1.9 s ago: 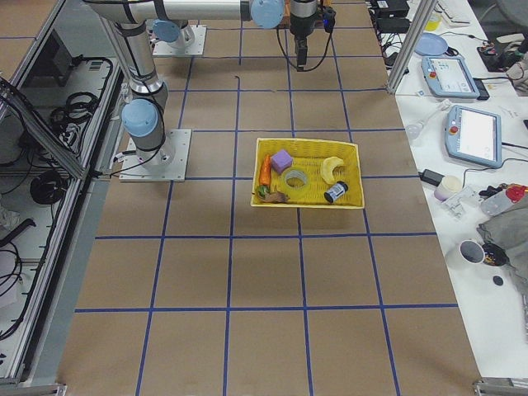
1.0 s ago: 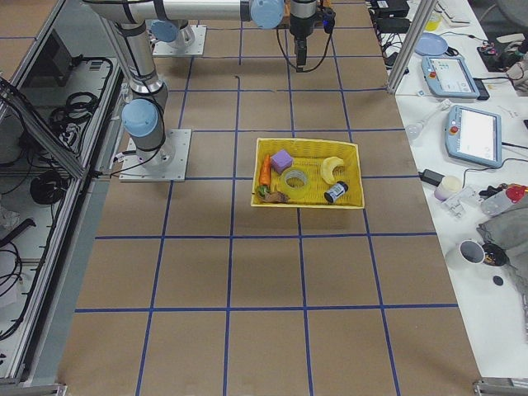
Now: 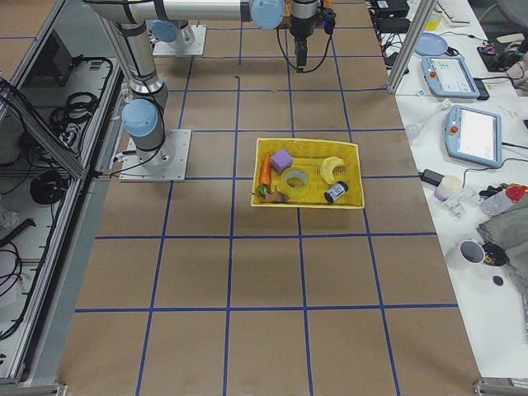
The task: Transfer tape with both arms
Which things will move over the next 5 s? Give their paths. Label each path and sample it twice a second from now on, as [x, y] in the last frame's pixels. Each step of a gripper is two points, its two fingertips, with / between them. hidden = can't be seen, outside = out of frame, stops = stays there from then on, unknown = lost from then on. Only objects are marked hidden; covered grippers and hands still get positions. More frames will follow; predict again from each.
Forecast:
yellow tape roll: [295, 181] [295, 181] [295, 181] [295, 181] [294, 181] [293, 181] [303, 160] [316, 134] [324, 113] [322, 103] [320, 93]
robot's right gripper: [298, 55]/[299, 72] [301, 59]/[302, 76] [302, 99]/[308, 119] [306, 156]/[320, 175] [300, 177]/[314, 194] [296, 186]/[301, 193] [309, 185]/[312, 189] [330, 153]/[334, 157] [330, 110]/[332, 113] [325, 92]/[327, 95] [321, 90]/[322, 94]

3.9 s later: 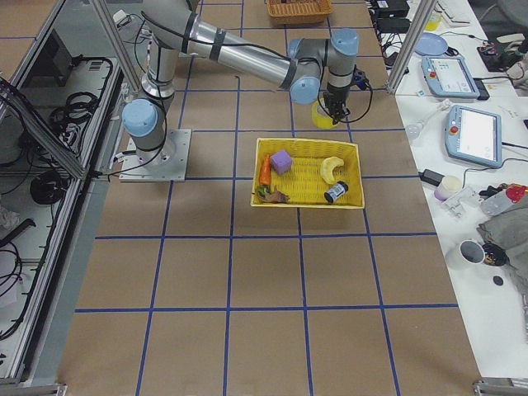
yellow tape roll: [325, 116] [323, 106] [321, 96] [319, 86] [318, 86] [318, 86] [318, 86] [318, 86] [318, 85] stops
robot's left gripper: outside/[285, 4] outside/[285, 4] outside/[285, 3] outside/[283, 5] outside/[283, 5] [296, 0]/[297, 10] [309, 25]/[308, 34] [319, 49]/[319, 58] [318, 64]/[318, 73] [319, 71]/[319, 80] [318, 77]/[318, 79]
robot's right gripper: [331, 119]/[334, 122] [328, 95]/[329, 98] [322, 90]/[323, 93] [319, 90]/[320, 94] [321, 77]/[323, 89] [317, 62]/[320, 77] [294, 61]/[296, 77] [285, 59]/[287, 75] [289, 53]/[291, 70] stops

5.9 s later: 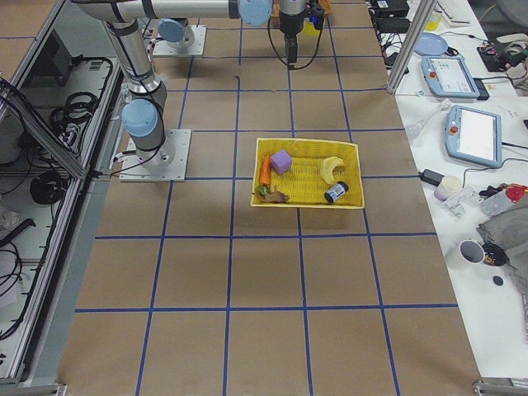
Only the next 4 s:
robot's left gripper: [312, 17]/[312, 20] outside [295, 1]/[294, 3] [295, 3]/[294, 5] outside/[299, 4] outside/[303, 7] outside/[296, 6] outside/[287, 2] outside/[284, 4]

